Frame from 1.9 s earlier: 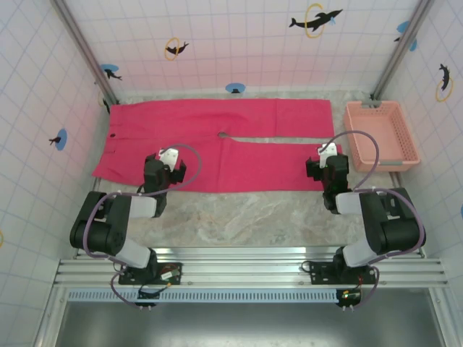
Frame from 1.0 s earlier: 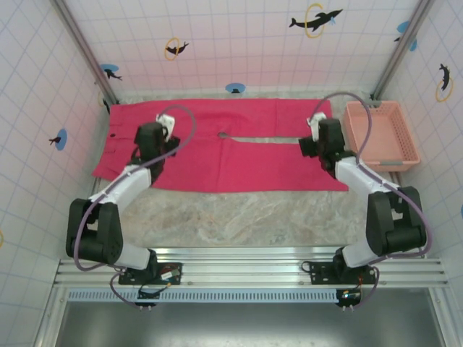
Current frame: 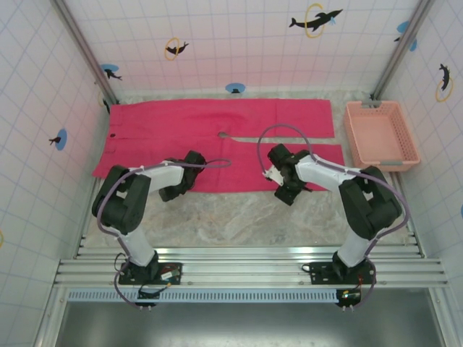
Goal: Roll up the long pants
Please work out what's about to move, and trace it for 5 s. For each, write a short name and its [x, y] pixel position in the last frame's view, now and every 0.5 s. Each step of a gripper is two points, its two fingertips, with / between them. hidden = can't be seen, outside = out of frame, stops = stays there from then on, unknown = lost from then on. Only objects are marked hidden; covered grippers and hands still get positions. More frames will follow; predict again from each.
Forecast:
pink long pants: [218, 145] [218, 144] [218, 144] [219, 150] [217, 145] [216, 136] [216, 132] stops
robot's left gripper: [154, 173]/[160, 192] [155, 183]/[157, 190] [157, 185]/[157, 185] [147, 186]/[147, 186] [138, 172]/[138, 172] [145, 126]/[145, 126] [153, 111]/[153, 111] [145, 112]/[151, 125] [132, 108]/[141, 124] [104, 114]/[118, 127] [115, 136]/[126, 142]
robot's right gripper: [286, 200]/[296, 185] [283, 193]/[291, 183] [285, 186]/[285, 185] [287, 195]/[287, 195] [289, 167]/[289, 167] [285, 126]/[285, 126] [280, 109]/[280, 109] [276, 103]/[277, 103] [270, 98]/[280, 88] [292, 96]/[308, 86] [297, 119]/[314, 116]

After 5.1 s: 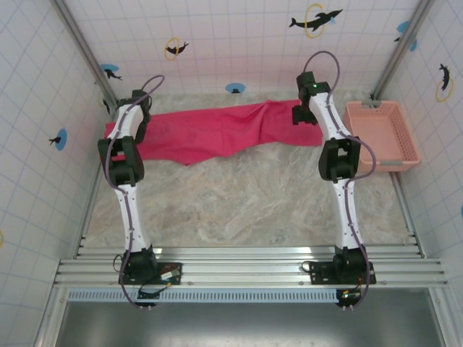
pink long pants: [217, 132] [217, 132] [217, 137] [217, 149] [216, 158] [216, 158] [216, 158] stops
robot's left gripper: [117, 138]/[129, 143] [126, 145]/[140, 146] [120, 154]/[135, 155] [113, 165]/[128, 169] [90, 163]/[108, 169] [109, 155]/[128, 160] [122, 167]/[141, 170] [114, 168]/[133, 169] [101, 170]/[121, 172] [98, 169]/[118, 172] [95, 167]/[120, 170]
robot's right gripper: [298, 122]/[314, 121] [287, 128]/[303, 129] [290, 134]/[306, 132] [291, 152]/[306, 148] [294, 165]/[310, 160] [323, 146]/[339, 146] [317, 150]/[330, 151] [317, 151]/[322, 152] [325, 148]/[326, 148] [329, 126]/[330, 126] [327, 141]/[332, 141]

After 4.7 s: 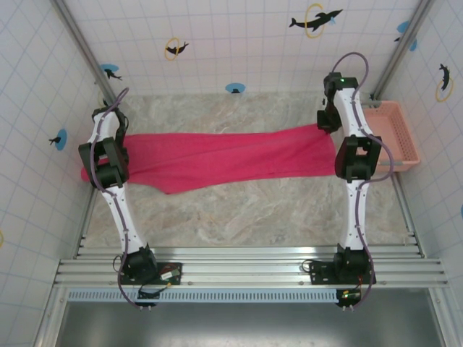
pink long pants: [212, 158] [212, 159] [212, 159] [212, 159] [212, 159] [213, 160] [219, 161] [224, 162] [223, 163] [213, 163] [211, 163]
robot's left gripper: [98, 169]/[118, 172] [92, 159]/[116, 162] [100, 154]/[116, 154] [107, 154]/[116, 153] [115, 155]/[115, 155] [111, 158]/[119, 154] [119, 157]/[137, 150] [133, 155]/[152, 150] [112, 160]/[133, 155] [98, 163]/[121, 157] [92, 165]/[115, 159]
robot's right gripper: [328, 132]/[329, 132] [326, 143]/[331, 143] [326, 144]/[331, 144] [321, 144]/[326, 144] [316, 141]/[321, 141] [321, 154]/[335, 154] [329, 158]/[341, 160] [327, 159]/[327, 159] [339, 159]/[340, 159] [333, 152]/[340, 154] [331, 164]/[345, 168]

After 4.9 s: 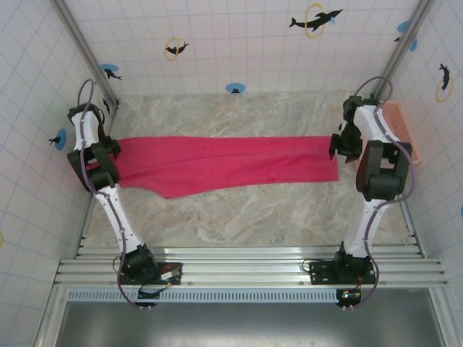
pink long pants: [211, 163] [211, 163] [211, 163] [211, 163] [214, 163] [219, 158] [225, 151] [229, 144] [222, 141] [209, 144] [205, 142]
robot's left gripper: [92, 165]/[115, 159] [98, 162]/[121, 157] [120, 156]/[144, 154] [184, 149]/[206, 147] [191, 146]/[213, 142] [214, 160]/[235, 154] [223, 154]/[242, 144] [246, 143]/[263, 129] [224, 128]/[239, 113] [117, 158]/[131, 139] [129, 170]/[143, 152]
robot's right gripper: [331, 159]/[345, 162] [328, 174]/[341, 179] [330, 175]/[333, 176] [337, 165]/[339, 165] [343, 150]/[345, 151] [339, 142]/[341, 143] [339, 128]/[340, 129] [323, 93]/[325, 94] [275, 88]/[276, 89] [205, 97]/[206, 98] [174, 109]/[176, 110]

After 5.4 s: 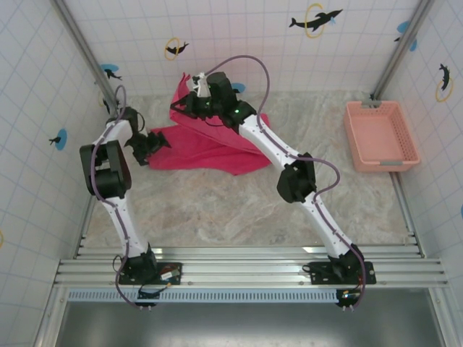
pink long pants: [211, 136] [213, 140] [214, 141] [219, 140] [240, 134] [247, 136] [231, 140] [222, 142] stops
robot's left gripper: [154, 162]/[170, 147] [153, 162]/[169, 147] [138, 165]/[155, 151] [139, 164]/[156, 150] [147, 161]/[164, 147] [177, 150]/[193, 135] [156, 144]/[168, 125] [150, 156]/[160, 136] [156, 162]/[166, 142] [151, 157]/[163, 139] [161, 175]/[180, 161]
robot's right gripper: [172, 106]/[173, 107] [165, 127]/[167, 128] [164, 134]/[166, 135] [216, 96]/[218, 97] [329, 65]/[331, 66] [320, 78]/[322, 79] [229, 92]/[230, 92] [195, 115]/[197, 116] [168, 134]/[174, 137] [190, 128]/[199, 132] [218, 116]/[226, 119]

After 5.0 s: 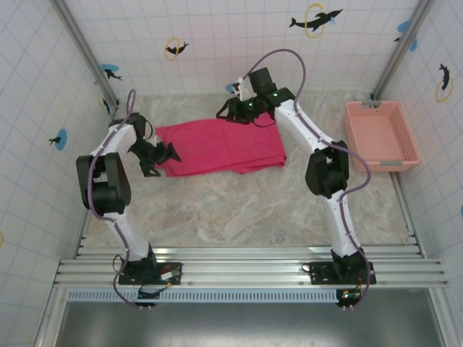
pink long pants: [219, 145] [219, 145] [219, 145] [214, 142] [205, 141] [203, 142] [203, 142] [205, 143] [216, 147] [220, 151] [224, 154]
robot's left gripper: [161, 175]/[180, 161] [162, 174]/[175, 165] [172, 165]/[172, 165] [169, 144]/[170, 144] [164, 116]/[165, 116] [151, 141]/[152, 140] [143, 159]/[154, 154] [130, 153]/[151, 144] [182, 157]/[201, 147] [195, 136]/[210, 122] [204, 127]/[217, 113]
robot's right gripper: [218, 115]/[226, 119] [221, 116]/[229, 119] [223, 118]/[231, 121] [227, 125]/[235, 128] [249, 134]/[258, 137] [256, 141]/[267, 144] [254, 146]/[264, 149] [255, 148]/[256, 148] [265, 163]/[266, 163] [242, 192]/[243, 192] [200, 196]/[213, 195]

